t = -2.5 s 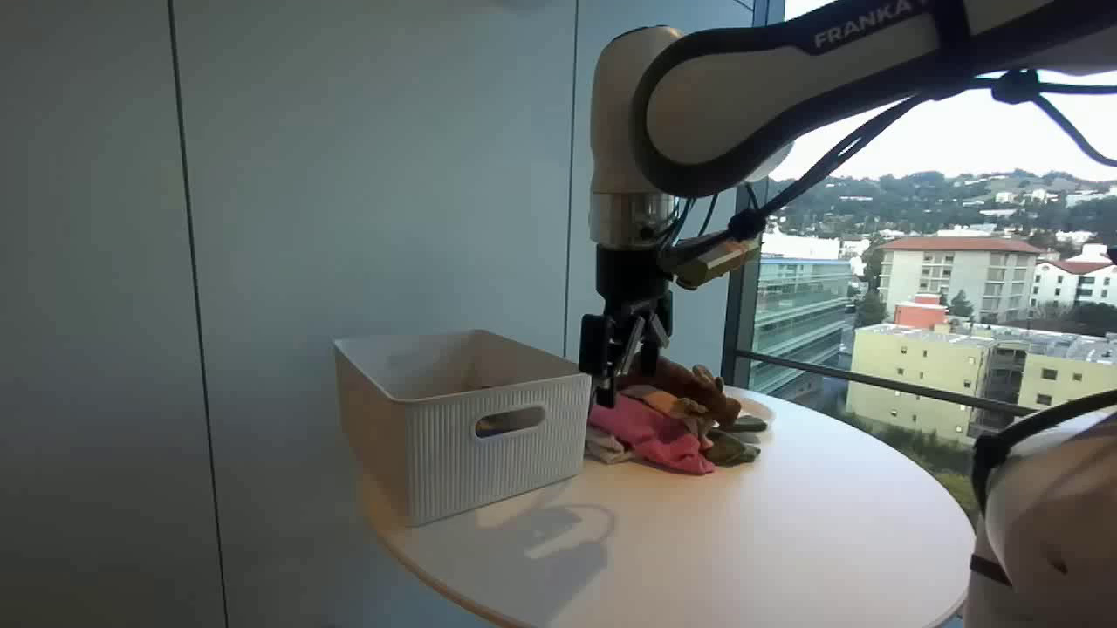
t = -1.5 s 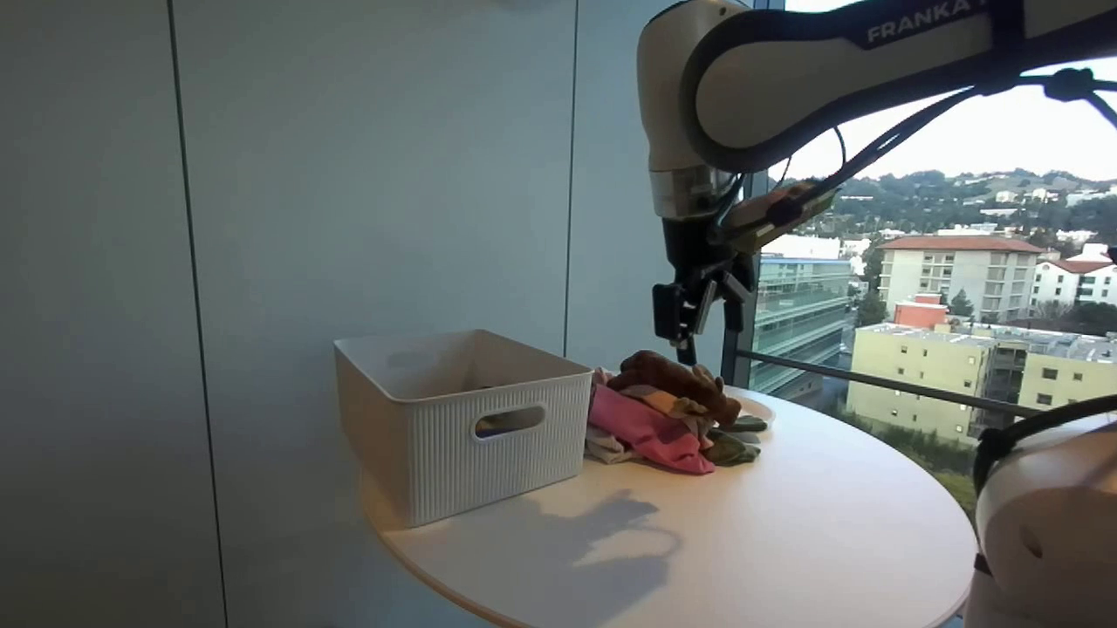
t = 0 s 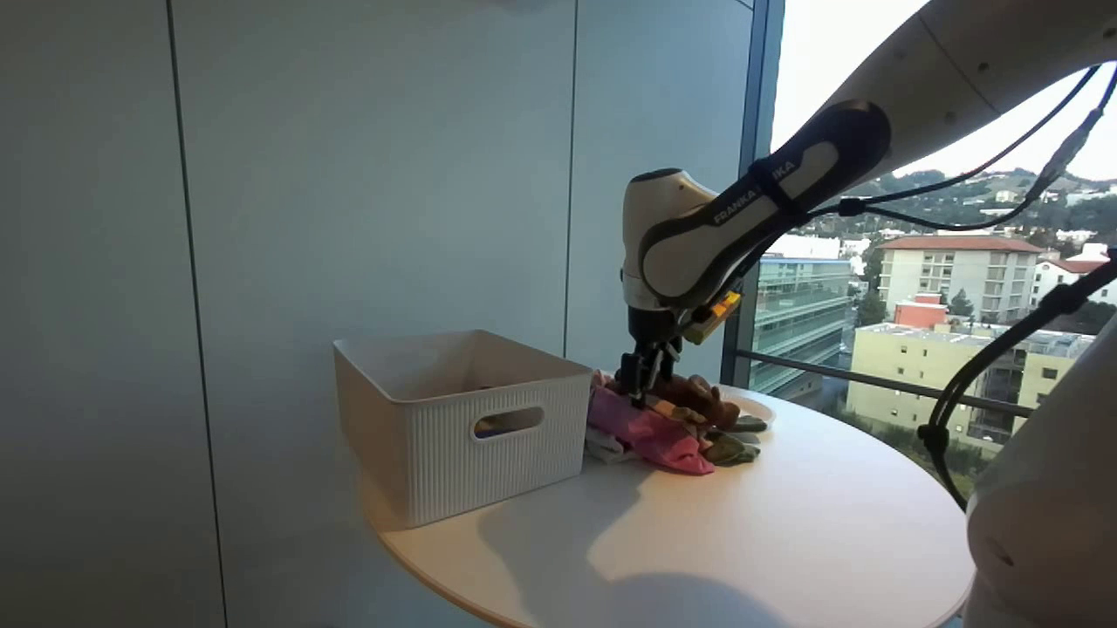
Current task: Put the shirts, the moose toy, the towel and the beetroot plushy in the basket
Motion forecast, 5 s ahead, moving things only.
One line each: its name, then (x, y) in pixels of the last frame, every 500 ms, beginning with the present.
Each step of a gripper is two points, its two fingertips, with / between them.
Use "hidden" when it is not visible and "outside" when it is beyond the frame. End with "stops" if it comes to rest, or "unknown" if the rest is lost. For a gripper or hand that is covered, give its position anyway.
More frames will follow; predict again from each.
brown moose toy: (677, 394) (671, 400) (663, 407) (652, 412) (651, 406) (654, 400) (650, 402) (648, 403) (646, 406) (643, 407) (647, 333)
pink shirt: (642, 431) (644, 434) (643, 438) (634, 440) (625, 431) (622, 424) (623, 429) (623, 432) (623, 433) (622, 433) (629, 389)
peach shirt: (672, 415) (671, 420) (663, 424) (654, 426) (651, 420) (653, 413) (653, 413) (653, 413) (652, 416) (650, 416) (642, 373)
gripper: (665, 379)/(640, 405) (650, 397)/(633, 431) (637, 409)/(617, 443) (617, 418)/(605, 433) (603, 414)/(602, 415) (613, 333)/(612, 334) (646, 316)/(634, 324) (662, 362)/(635, 386) (651, 393)/(626, 419) (636, 407)/(623, 420) (644, 333)/(638, 339)

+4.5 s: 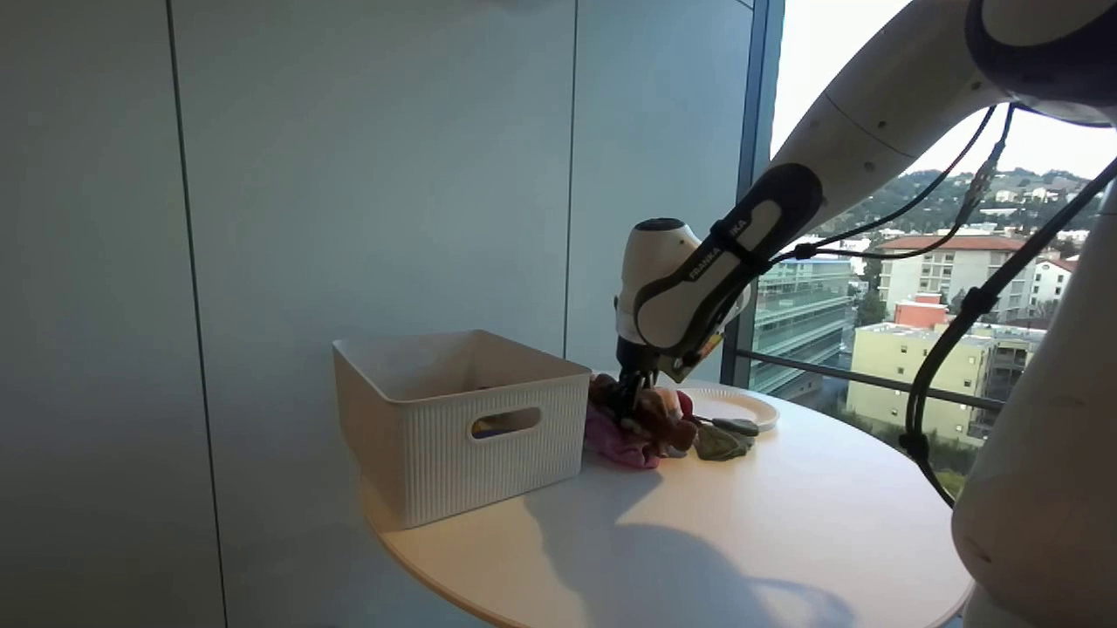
brown moose toy: (642, 412) (647, 341) (640, 225) (573, 271) (505, 317) (453, 355) (464, 362) (475, 368) stops
pink shirt: (621, 436) (629, 395) (632, 319) (577, 352) (522, 384) (478, 410) stops
peach shirt: (651, 419) (643, 379) (630, 288) (562, 323) (494, 358) (440, 385) stops
gripper: (637, 408)/(622, 422) (643, 341)/(637, 347) (636, 219)/(630, 227) (538, 117)/(533, 126) (466, 261)/(463, 269) (453, 352)/(448, 365) (498, 227)/(482, 257) (620, 183)/(595, 209) (654, 298)/(623, 316) (633, 357)/(600, 372) (614, 385)/(582, 401)

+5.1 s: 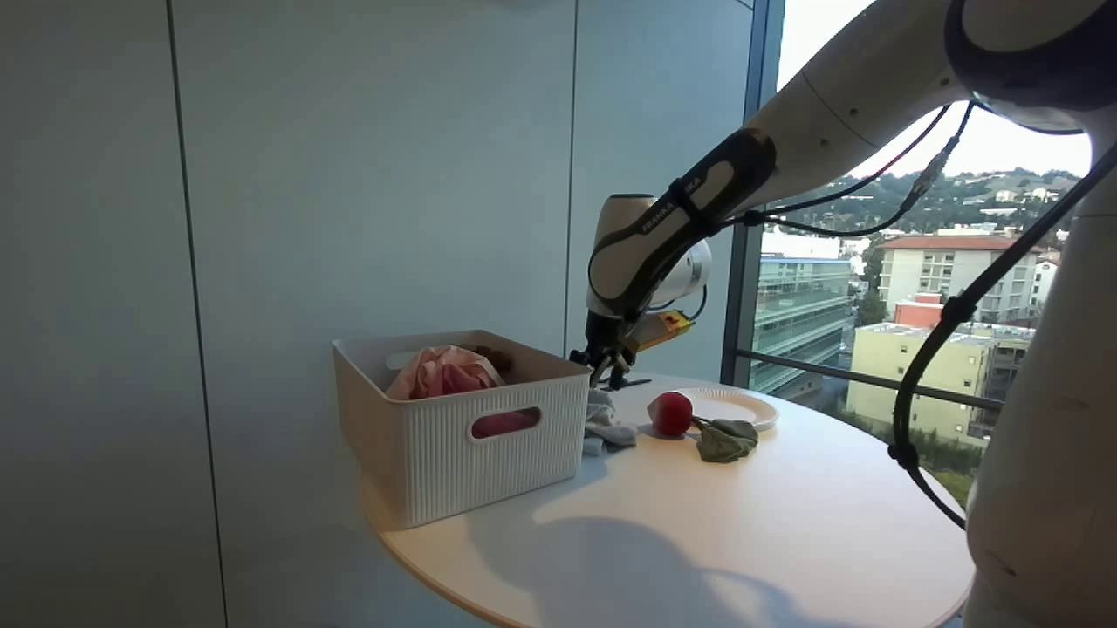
off-white towel: (593, 424) (593, 426) (597, 411) (601, 396) (612, 326) (589, 221) (488, 246) (462, 354) (454, 374) stops
gripper: (613, 387)/(581, 403) (607, 397)/(575, 412) (597, 418)/(575, 426) (597, 382)/(595, 383) (622, 266)/(620, 268) (598, 127)/(595, 130) (499, 175)/(497, 177) (463, 330)/(461, 331) (479, 348)/(464, 355) (563, 218)/(521, 233) (661, 261)/(613, 278)

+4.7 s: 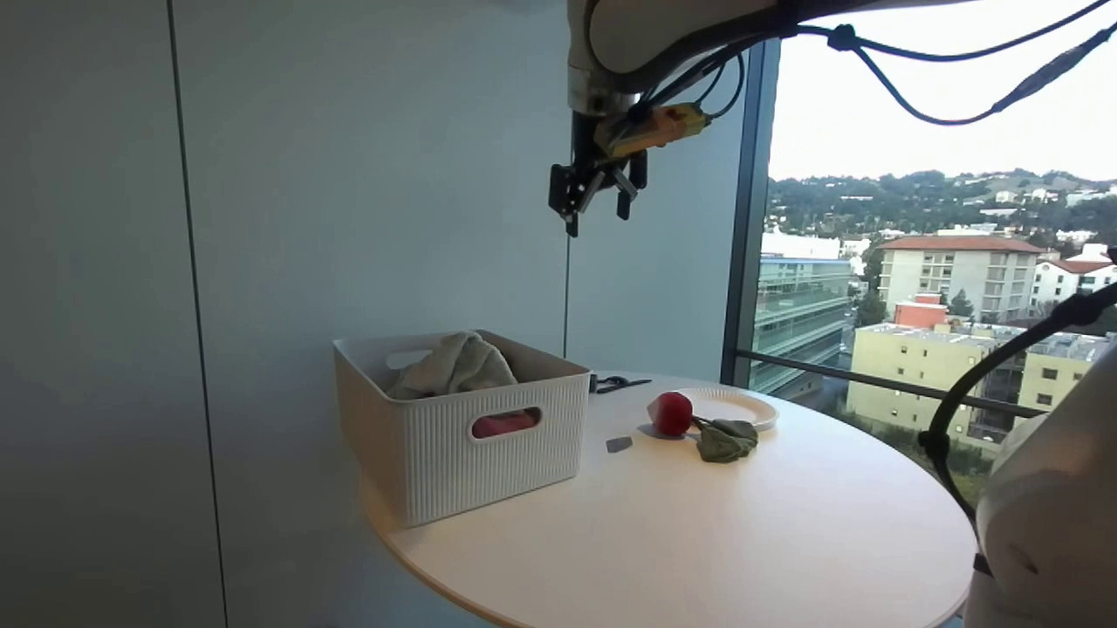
beetroot plushy: (698, 426) (698, 426) (698, 426) (698, 426) (693, 424) (671, 387) (642, 312) (569, 232) (476, 239) (413, 312) (380, 361)
gripper: (621, 216)/(575, 233) (685, 310)/(636, 325) (700, 384)/(652, 400) (706, 412)/(665, 433) (689, 421)/(669, 431) (659, 399)/(655, 401) (656, 296)/(653, 298) (579, 192)/(575, 194) (465, 223)/(461, 225) (404, 312)/(400, 313) (394, 356)/(374, 359)

